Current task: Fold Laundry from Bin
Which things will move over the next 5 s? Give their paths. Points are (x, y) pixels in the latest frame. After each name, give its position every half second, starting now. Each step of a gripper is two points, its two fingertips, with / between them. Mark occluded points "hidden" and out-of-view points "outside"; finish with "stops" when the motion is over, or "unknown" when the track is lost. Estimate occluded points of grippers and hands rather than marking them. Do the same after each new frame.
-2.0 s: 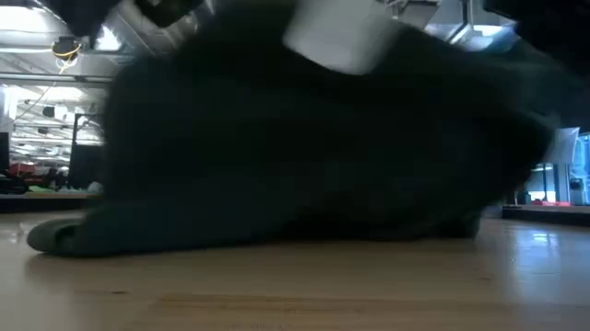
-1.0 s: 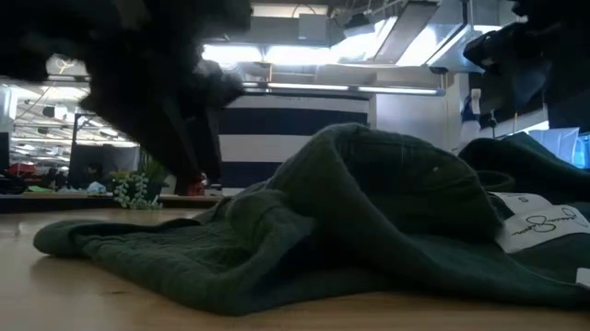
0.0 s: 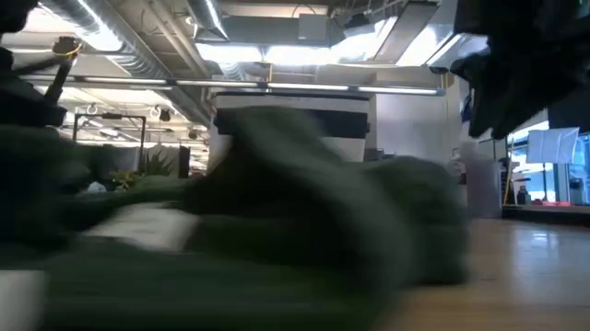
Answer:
green button-up shirt: (203, 230) (194, 225) (194, 225) (238, 225) (282, 225) (288, 228) stops
robot's left gripper: outside (62, 171)/(34, 174) (109, 209)/(86, 215) (85, 220)/(62, 230) (87, 211)/(66, 221) (102, 201)/(85, 211) (181, 148)/(175, 155) (217, 153)/(217, 153) (244, 161)/(244, 161) (229, 209)/(229, 209) (205, 212)/(205, 212)
robot's right gripper: (487, 129)/(468, 128) (447, 146)/(431, 150) (411, 202)/(400, 204) (553, 234)/(515, 244) outside outside (459, 151)/(450, 153) (417, 186)/(417, 186) (403, 192)/(403, 193) (421, 220)/(421, 220) (466, 216)/(466, 216)

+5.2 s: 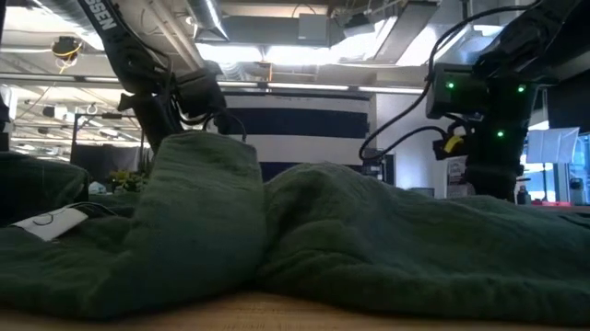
green button-up shirt: (290, 232) (290, 232) (290, 232) (290, 232) (292, 231) (293, 230) (293, 230) (289, 232) (249, 239) (234, 245) (220, 252)
robot's left gripper: (200, 210)/(200, 210) (201, 172)/(201, 172) (220, 185)/(220, 185) (215, 211)/(215, 211) (188, 205)/(188, 205) (229, 162)/(229, 162) (240, 169)/(240, 169) (133, 241)/(133, 241) (132, 211)/(132, 211) (210, 125)/(210, 125) outside
robot's right gripper: (480, 214)/(480, 214) (485, 208)/(485, 208) (415, 183)/(415, 183) (420, 197)/(420, 197) (460, 221)/(460, 221) (437, 185)/(437, 185) (479, 190)/(479, 190) (495, 191)/(495, 191) (479, 184)/(479, 184) (467, 179)/(467, 179) (461, 176)/(461, 176)

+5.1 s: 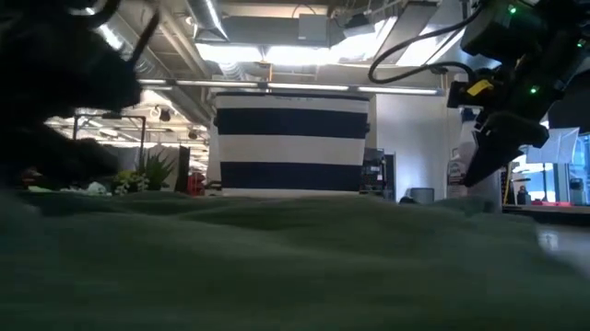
green button-up shirt: (217, 253) (184, 246) (184, 246) (185, 246) (186, 246) (181, 247) (172, 248) (161, 246) (161, 246) (161, 246) (167, 245)
robot's left gripper: outside (29, 177)/(29, 177) (136, 119)/(136, 119) (174, 151)/(174, 151) (182, 230)/(182, 230) (152, 243)/(152, 243) (100, 252)/(100, 252) (73, 255)/(73, 255) (80, 254)/(80, 254) (82, 254)/(82, 254) (106, 230)/(106, 230)
robot's right gripper: (462, 177)/(462, 177) (459, 191)/(459, 191) (457, 214)/(445, 211) (422, 201)/(407, 195) (367, 164)/(363, 160) (355, 166)/(359, 164) (367, 180)/(369, 177) (399, 190)/(394, 186) (394, 215)/(392, 207) (388, 167)/(388, 166) (393, 182)/(391, 180)

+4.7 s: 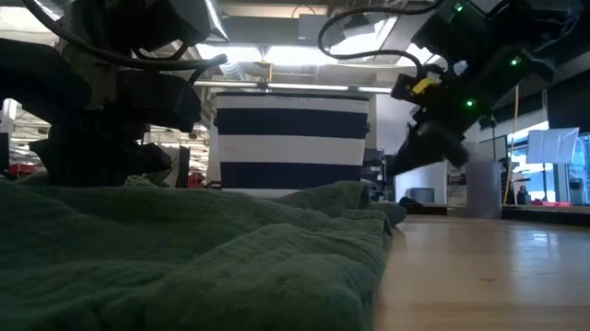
green button-up shirt: (161, 246) (170, 245) (175, 244) (172, 243) (159, 237) (164, 221) (224, 213) (272, 211) (272, 211) (273, 215) (280, 231)
robot's left gripper: (81, 254)/(81, 254) (176, 170)/(176, 170) (303, 131)/(304, 126) (273, 170)/(266, 158) (57, 223)/(25, 220) (120, 206)/(105, 214) (167, 191)/(151, 199) (153, 160)/(137, 170) (173, 187)/(153, 196) (83, 217)/(52, 229) (23, 174)/outside
robot's right gripper: (386, 168)/(386, 167) (394, 182)/(392, 176) (413, 164)/(412, 161) (385, 171)/(386, 170) (361, 205)/(361, 205) (419, 230)/(419, 230) (526, 235)/(526, 235) (560, 212)/(560, 212) (428, 177)/(428, 177) (431, 204)/(431, 204) (491, 235)/(491, 235)

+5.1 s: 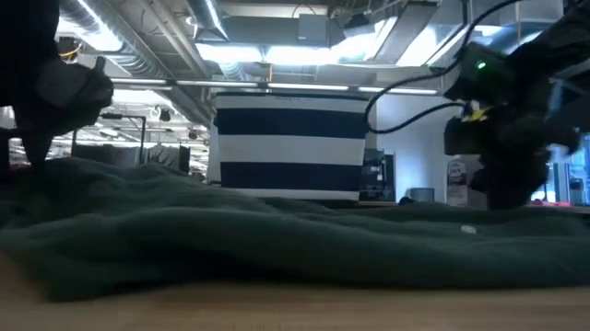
green button-up shirt: (281, 234) (281, 250) (281, 250) (281, 250) (285, 245) (290, 246) (292, 250) stops
robot's left gripper: (31, 165)/(1, 176) (108, 141)/(98, 148) (158, 136)/(155, 133) (144, 178)/(139, 175) (65, 211)/(59, 217) (137, 202)/(134, 208) (180, 196)/(179, 200) (208, 149)/(207, 151) (233, 171)/(234, 172) (234, 198)/(236, 200) (245, 162)/(247, 164)
robot's right gripper: (508, 235)/(508, 235) (580, 203)/(580, 203) (442, 140)/(442, 140) (388, 187)/(388, 187) (438, 225)/(438, 225) (503, 234)/(503, 234) (563, 232)/(563, 232) (427, 169)/(427, 169) (383, 187)/(383, 187) (393, 212)/(393, 212) (402, 192)/(402, 192)

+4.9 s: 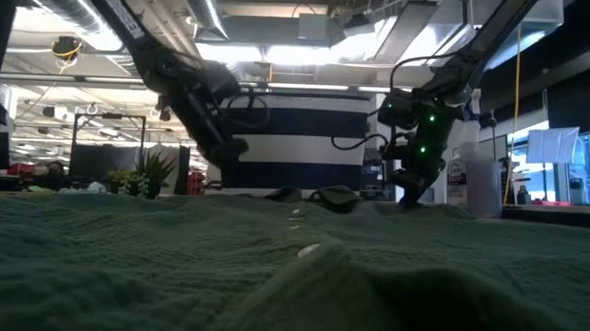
green button-up shirt: (295, 252) (295, 252) (295, 252) (295, 252) (295, 252) (296, 251) (297, 249) (299, 247) (323, 230) (352, 210) (369, 230)
robot's left gripper: (241, 176)/(244, 178) (216, 136)/(213, 135) (42, 129)/(15, 124) outside outside (43, 223)/outside (62, 234)/(59, 235) (155, 206)/(155, 206) (234, 176)/(234, 176) (253, 197)/(253, 197) (251, 204)/(251, 202)
robot's right gripper: (406, 201)/(406, 201) (379, 157)/(379, 157) (359, 119)/(359, 119) (354, 79)/(354, 79) (355, 83)/(355, 83) (355, 83)/(355, 83) (354, 82)/(354, 82) (354, 82)/(354, 82) (361, 100)/(361, 100) (361, 130)/(361, 130) (348, 109)/(348, 109)

